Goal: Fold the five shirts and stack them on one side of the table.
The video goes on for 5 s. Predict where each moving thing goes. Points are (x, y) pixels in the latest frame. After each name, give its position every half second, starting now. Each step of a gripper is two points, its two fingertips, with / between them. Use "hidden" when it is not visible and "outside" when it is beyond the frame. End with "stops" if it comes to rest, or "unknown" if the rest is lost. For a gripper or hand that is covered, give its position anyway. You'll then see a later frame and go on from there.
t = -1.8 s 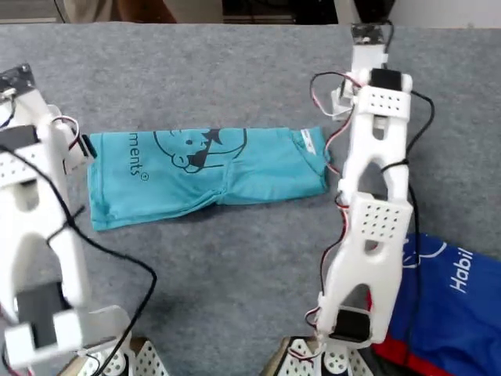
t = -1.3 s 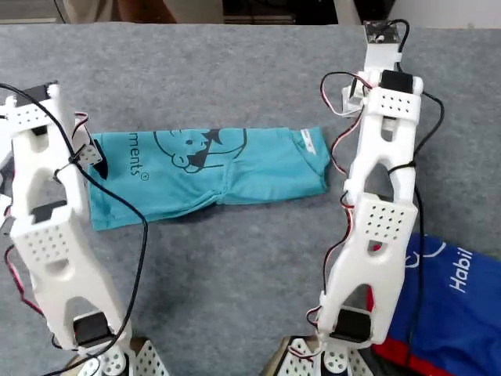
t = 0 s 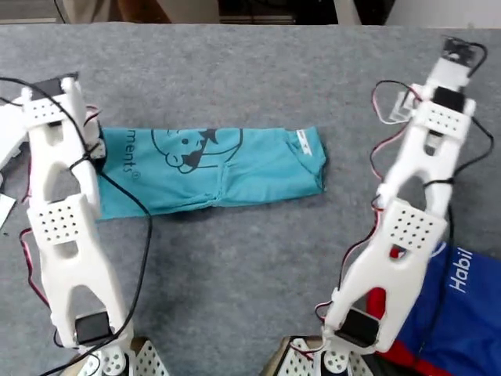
teal printed shirt: (204, 168) (226, 164) (249, 160) (263, 159) stops
left gripper: (102, 168)/(96, 172) (176, 160)/(170, 164) (249, 153)/(244, 156) (299, 149)/(294, 151) (306, 146)/(292, 152) (260, 138)/(251, 142) (287, 172)/(276, 175) (307, 183)/(298, 186) (259, 150)/(250, 153) (248, 149)/(240, 152) (237, 148)/(230, 151)
right gripper: (407, 124)/(418, 129) (410, 124)/(421, 130) (412, 125)/(423, 130) (414, 125)/(425, 131) (414, 125)/(425, 131) (414, 125)/(425, 131) (414, 125)/(425, 131) (423, 129)/(434, 135) stops

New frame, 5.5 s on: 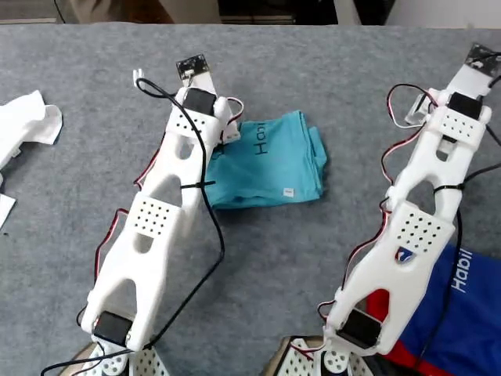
teal printed shirt: (263, 162) (263, 162) (263, 162) (263, 162) (263, 162) (264, 162) (270, 162) (269, 161) (268, 161) (272, 162) (276, 163)
left gripper: (226, 146)/(219, 150) (226, 146)/(219, 150) (226, 146)/(219, 150) (226, 146)/(219, 150) (226, 146)/(219, 150) (226, 146)/(219, 150) (229, 147)/(222, 150) (225, 144)/(218, 147) (216, 139)/(208, 142) (217, 140)/(210, 144) (224, 145)/(216, 148)
right gripper: (423, 129)/(434, 135) (380, 132)/(390, 136) (337, 135)/(347, 137) (309, 134)/(318, 135) (301, 129)/(309, 129) (292, 131)/(299, 129) (305, 138)/(312, 135) (318, 119)/(325, 117) (315, 145)/(324, 143) (317, 170)/(327, 168) (325, 185)/(335, 182)

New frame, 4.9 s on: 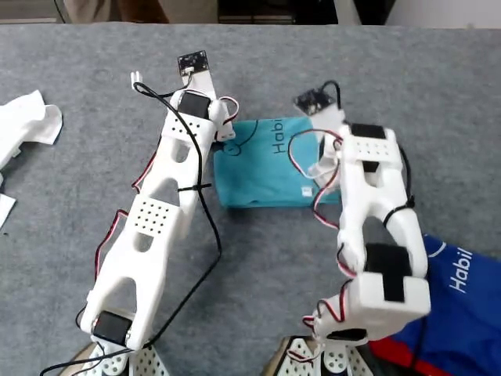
right gripper: (323, 183)/(333, 180) (334, 193)/(344, 191) (321, 199)/(345, 204) (297, 180)/(320, 193) (293, 171)/(317, 190) (292, 165)/(314, 184) (296, 167)/(313, 183) (307, 166)/(324, 181) (310, 167)/(325, 180) (312, 169)/(323, 178) (313, 171)/(320, 176)

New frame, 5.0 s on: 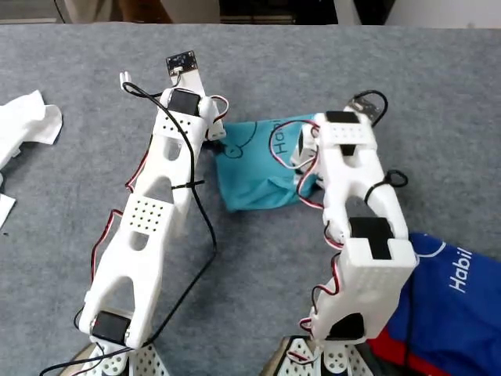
teal printed shirt: (272, 162) (272, 162) (273, 162) (274, 162) (299, 168) (370, 209) (447, 263) (462, 287) (465, 290) stops
left gripper: (221, 146)/(213, 149) (226, 129)/(211, 139) (231, 112)/(209, 129) (236, 133)/(219, 145) (236, 128)/(220, 140) (229, 103)/(209, 119) (219, 84)/(195, 102) (202, 83)/(176, 100) (141, 84)/(118, 101) (7, 91)/(0, 111) outside
right gripper: (313, 171)/(320, 176) (314, 170)/(321, 176) (315, 169)/(322, 175) (316, 169)/(322, 174) (337, 162)/(344, 167) (412, 204)/(418, 211) (493, 266)/(498, 274) outside outside outside (438, 247)/(450, 264)

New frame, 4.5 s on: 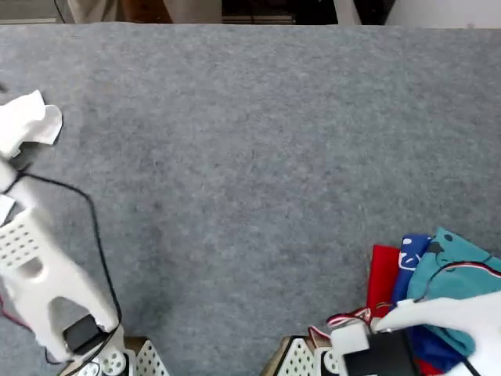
white shirt: (16, 137) (16, 137) (15, 139) (14, 151) (28, 179) (62, 210) (110, 231) (132, 239) (137, 235) (167, 218) (197, 200)
left gripper: (7, 91)/(0, 111) outside outside outside (16, 161)/(9, 166) (64, 182)/(57, 187) (125, 211)/(106, 233) (113, 227)/(86, 268) (54, 266)/(41, 298) (64, 263)/(52, 291) (75, 261)/(63, 283)
right gripper: outside (438, 247)/(450, 264) (416, 251)/(429, 267) (407, 255)/(420, 271) (390, 255)/(404, 269) (380, 254)/(395, 268) (349, 240)/(367, 250) (258, 232)/(278, 233) (163, 226)/(181, 224) (201, 204)/(216, 202) (240, 181)/(252, 180)

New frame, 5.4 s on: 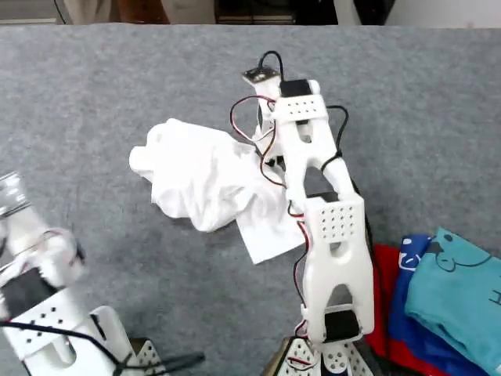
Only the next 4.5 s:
white shirt: (221, 186) (224, 183) (227, 180) (227, 181) (227, 182) (227, 182) (227, 182) (231, 181) (241, 181) (255, 180)
left gripper: (83, 258)/(72, 277) (106, 217)/(88, 234) (124, 182)/(101, 198) (128, 177)/(107, 192) (130, 172)/(110, 186) (122, 172)/(104, 187) (115, 171)/(98, 187) stops
right gripper: (270, 164)/(280, 162) (272, 159)/(283, 158) (274, 155)/(285, 154) (276, 149)/(287, 149) (275, 149)/(285, 148) (260, 172)/(269, 170) (245, 195)/(254, 191) (270, 179)/(277, 174) (312, 163)/(319, 160) (350, 165)/(356, 164)

